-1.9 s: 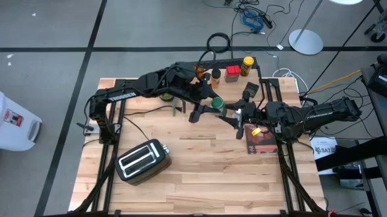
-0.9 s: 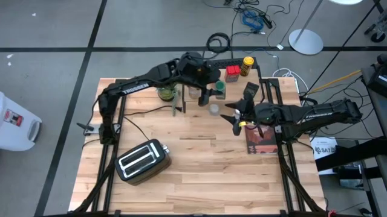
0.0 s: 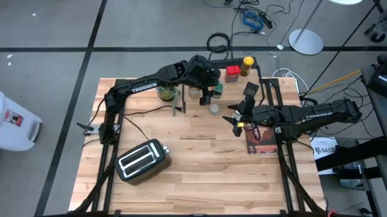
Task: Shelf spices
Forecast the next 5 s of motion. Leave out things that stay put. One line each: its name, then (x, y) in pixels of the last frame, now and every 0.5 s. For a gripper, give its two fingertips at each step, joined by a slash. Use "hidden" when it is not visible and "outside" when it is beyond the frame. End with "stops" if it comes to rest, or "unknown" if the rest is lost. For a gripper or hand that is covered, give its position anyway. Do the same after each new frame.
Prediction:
green-lidded spice jar: (218, 90) (217, 91) (216, 92) (216, 92) (215, 93) (215, 93) (214, 93) (213, 94) stops
robot's right gripper: (223, 116)/(227, 107) (225, 109)/(230, 100) (223, 103)/(229, 95) (222, 104)/(227, 95) stops

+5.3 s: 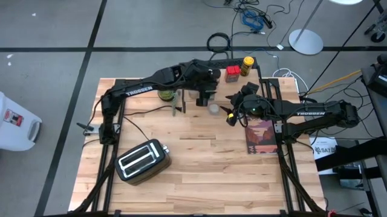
robot's left gripper: (216, 81)/(216, 92) (209, 78)/(209, 91) (187, 86)/(187, 101) (181, 94)/(181, 108) (182, 100)/(182, 114) (180, 101)/(179, 115) (182, 114)/(181, 127) (191, 131)/(189, 143) (202, 134)/(202, 146) (205, 126)/(205, 137) (207, 128)/(206, 139)
robot's right gripper: (221, 106)/(226, 97) (212, 120)/(213, 110) (200, 115)/(202, 107) (200, 107)/(204, 99) (201, 101)/(205, 93) (199, 109)/(202, 100) (217, 115)/(221, 105) (236, 123)/(241, 114) (243, 121)/(249, 114) (240, 120)/(247, 115) (234, 117)/(243, 111)

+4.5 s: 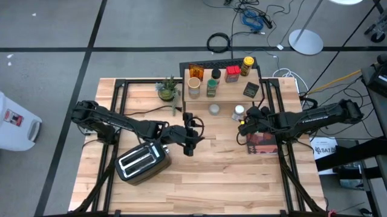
robot's left gripper: (205, 126)/(205, 137) (207, 128)/(206, 139) (207, 129)/(206, 140) (207, 130)/(206, 142) (207, 134)/(206, 145) stops
robot's right gripper: (240, 120)/(247, 115) (234, 117)/(243, 111) (233, 116)/(242, 111) (232, 117)/(242, 113) (232, 113)/(242, 109) (234, 111)/(243, 108) (236, 112)/(239, 110) (232, 121)/(236, 118) (230, 117)/(242, 110) (226, 114)/(238, 110) (226, 111)/(239, 107)

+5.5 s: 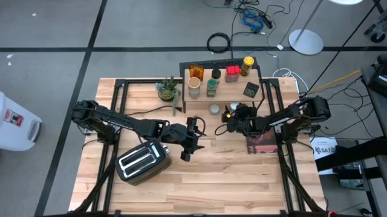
white-lidded spice jar: (233, 111) (233, 110) (233, 110) (231, 116) (227, 131) (225, 147) (226, 156) stops
robot's right gripper: (226, 106)/(239, 104) (228, 104)/(238, 103) (229, 104)/(237, 103) (225, 110)/(232, 109) (219, 129)/(224, 125) (217, 152)/(220, 145) (219, 163)/(220, 154) (220, 166)/(221, 153) (223, 163)/(226, 151) (225, 163)/(228, 151) (226, 161)/(229, 149)

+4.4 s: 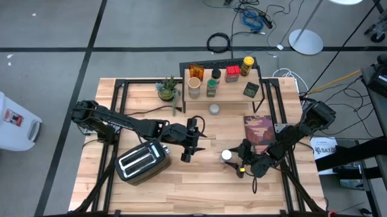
white-lidded spice jar: (226, 157) (226, 157) (226, 157) (226, 157) hidden hidden hidden hidden (226, 151) (226, 144) (226, 134)
robot's left gripper: (207, 137)/(205, 149) (207, 140)/(205, 151) (213, 146)/(211, 157) (215, 144)/(213, 154) (210, 141)/(209, 151) (208, 141)/(207, 151) (208, 142)/(207, 152) (209, 142)/(207, 152) (215, 144)/(213, 155) (220, 141)/(219, 152) (220, 131)/(220, 142)
robot's right gripper: (225, 162)/(228, 151) (226, 163)/(228, 150) (230, 159)/(232, 146) (232, 155)/(233, 141) (228, 162)/(228, 148) (227, 162)/(226, 150) (226, 159)/(226, 149) (226, 157)/(226, 150) (226, 151)/(226, 143) (223, 145)/(223, 137) (226, 138)/(226, 130)

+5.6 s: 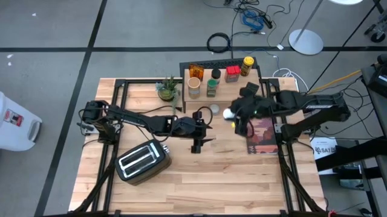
white-lidded spice jar: (229, 116) (230, 93) (232, 83) (234, 81) (233, 82) (231, 84) stops
robot's left gripper: (213, 129)/(212, 140) (211, 134)/(210, 145) (209, 138)/(208, 148) (208, 139)/(207, 149) stops
robot's right gripper: (227, 119)/(229, 111) (228, 95)/(230, 87) (230, 84)/(232, 77) (232, 81)/(234, 73) (232, 80)/(235, 73) (231, 82)/(233, 76) (228, 85)/(230, 79) (229, 85)/(230, 79) (228, 86)/(230, 80) (232, 86)/(233, 79) (231, 86)/(234, 79)

